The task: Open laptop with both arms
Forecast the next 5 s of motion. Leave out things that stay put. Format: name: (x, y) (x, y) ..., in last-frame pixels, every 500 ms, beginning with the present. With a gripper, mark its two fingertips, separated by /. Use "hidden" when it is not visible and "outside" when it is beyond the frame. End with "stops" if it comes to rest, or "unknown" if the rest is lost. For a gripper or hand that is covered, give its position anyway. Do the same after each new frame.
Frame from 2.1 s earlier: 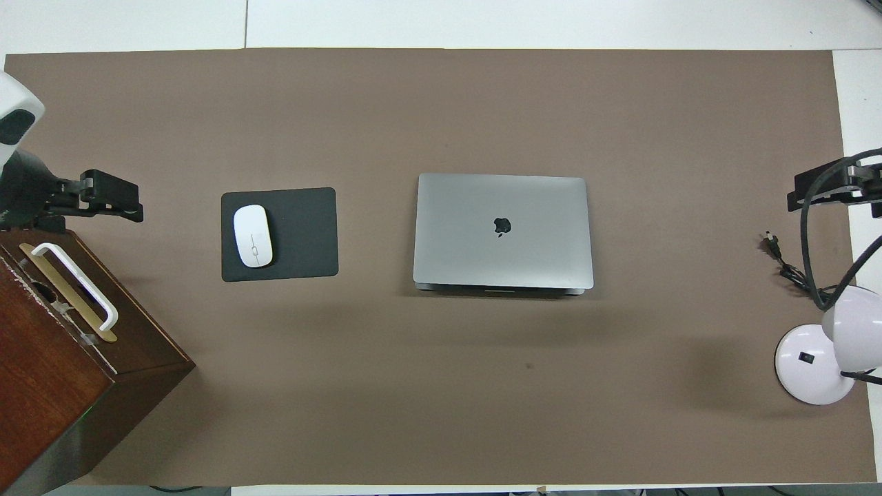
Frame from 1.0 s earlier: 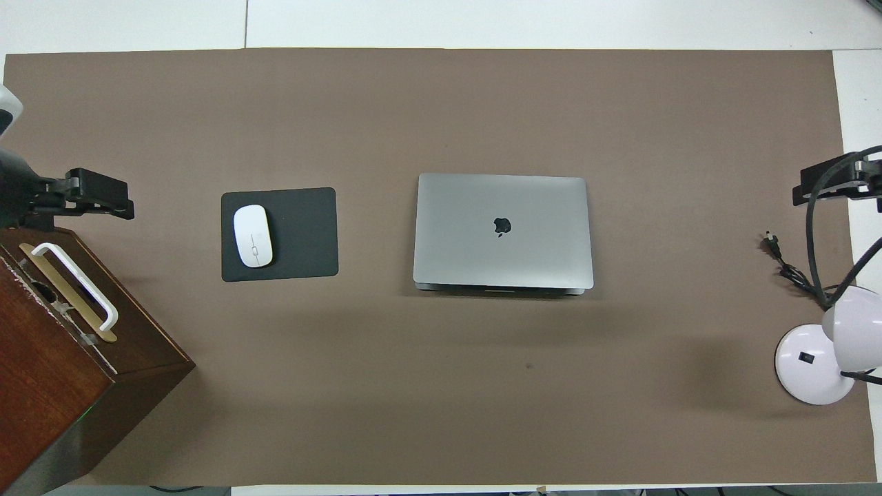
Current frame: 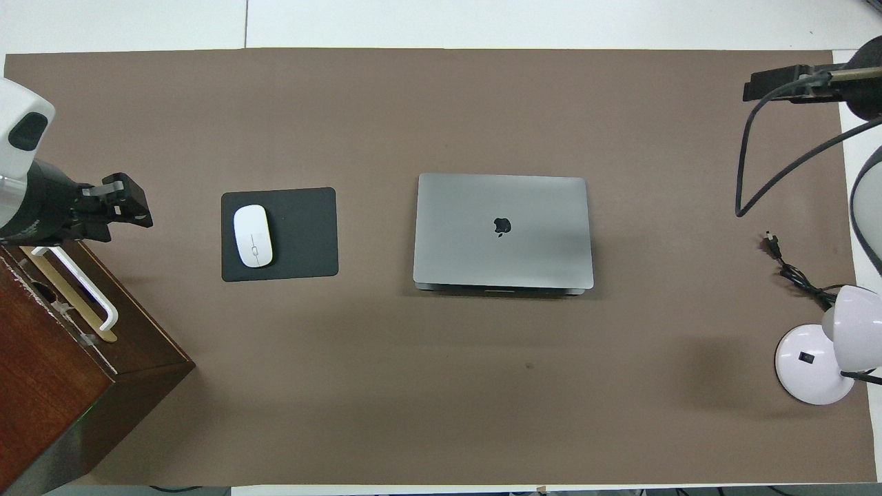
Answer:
robot's left gripper: (148, 217)/(109, 233) (182, 230)/(182, 231) (246, 246)/(246, 247) (290, 262)/(291, 263) (347, 270)/(347, 270) (368, 278)/(369, 279) (389, 288)/(389, 289) (416, 286)/(417, 287) (418, 284)/(418, 284) (422, 278)/(423, 279) (426, 275)/(426, 275)
robot's right gripper: (823, 88)/(749, 87) (724, 36)/(667, 11) (580, 61)/(550, 7) (541, 130)/(522, 81) (543, 207)/(526, 164) (508, 259)/(493, 218) (517, 270)/(503, 229) (525, 285)/(511, 245) (530, 297)/(515, 258) (526, 306)/(510, 268) (528, 310)/(511, 273)

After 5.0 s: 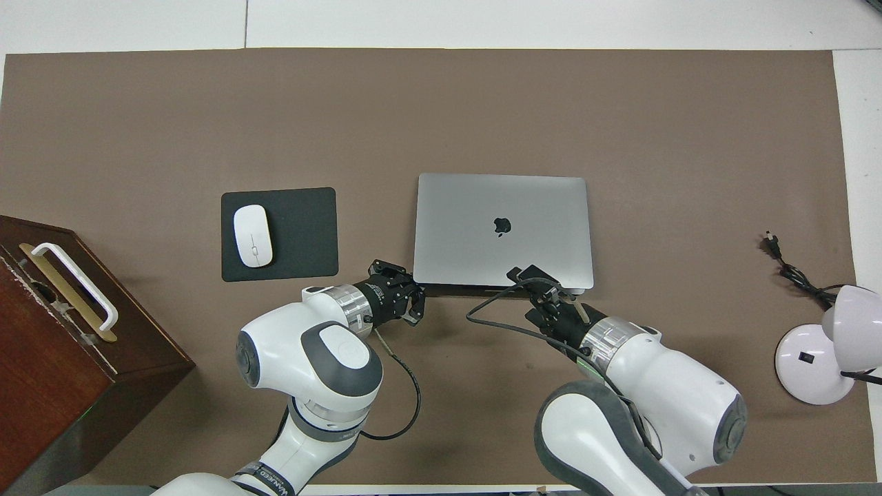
silver laptop: (503, 233) (503, 233) (503, 233) (503, 233) (503, 233) (504, 233) (506, 233) (505, 232) (503, 228) (506, 214) (507, 203)
robot's right gripper: (528, 310)/(511, 273) (529, 313)/(511, 276) (529, 308)/(511, 270) (533, 291)/(516, 253) (536, 283)/(519, 245) (526, 267)/(510, 228) (514, 239)/(497, 198) (507, 207)/(492, 165) (514, 169)/(501, 121) (521, 145)/(510, 96) (521, 123)/(510, 72)

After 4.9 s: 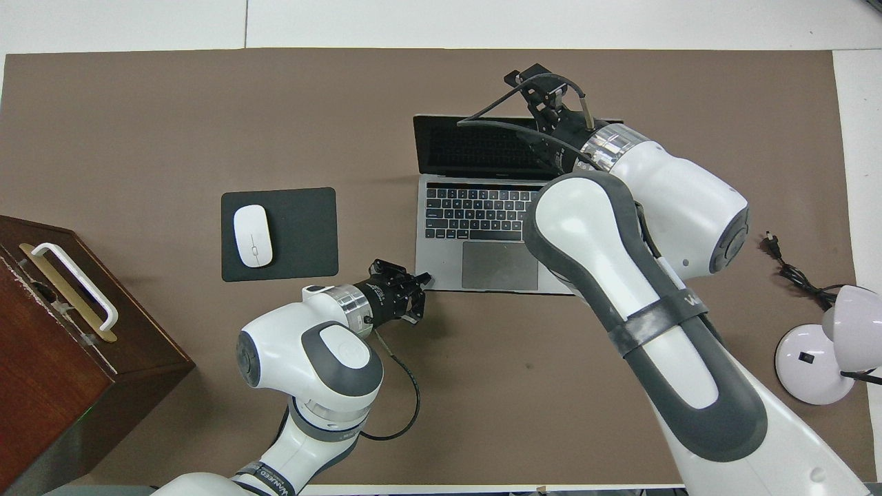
robot's left gripper: (426, 275)/(426, 275) (426, 275)/(426, 275) (426, 275)/(426, 275) (426, 275)/(426, 275) (423, 258)/(423, 258) (404, 224)/(404, 224) (367, 199)/(368, 199) (325, 175)/(325, 175) (316, 171)/(316, 171) (295, 185)/(295, 186) (234, 202)/(234, 203)
robot's right gripper: (521, 126)/(510, 76) (522, 110)/(512, 58) (500, 120)/(487, 68) (460, 135)/(457, 73) (465, 121)/(468, 49) (538, 95)/(521, 24) (612, 109)/(573, 62) (702, 134)/(652, 109) (773, 168)/(710, 158) (833, 202)/(761, 204) (860, 210)/(782, 213)

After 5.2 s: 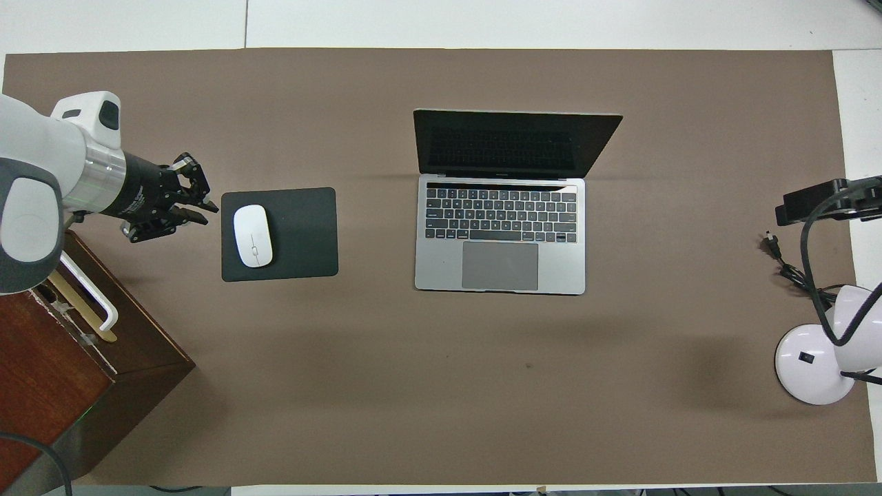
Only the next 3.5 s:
robot's left gripper: (214, 206)/(206, 215) (171, 214)/(123, 257) (140, 230)/(79, 267) (134, 250)/(68, 278) (142, 247)/(76, 274) (150, 240)/(83, 263) (136, 233)/(66, 254) (138, 228)/(69, 249)
robot's right gripper: (862, 210)/(784, 215) (862, 212)/(784, 216) (866, 224)/(787, 225) (872, 225)/(791, 223) (875, 226)/(794, 222) stops

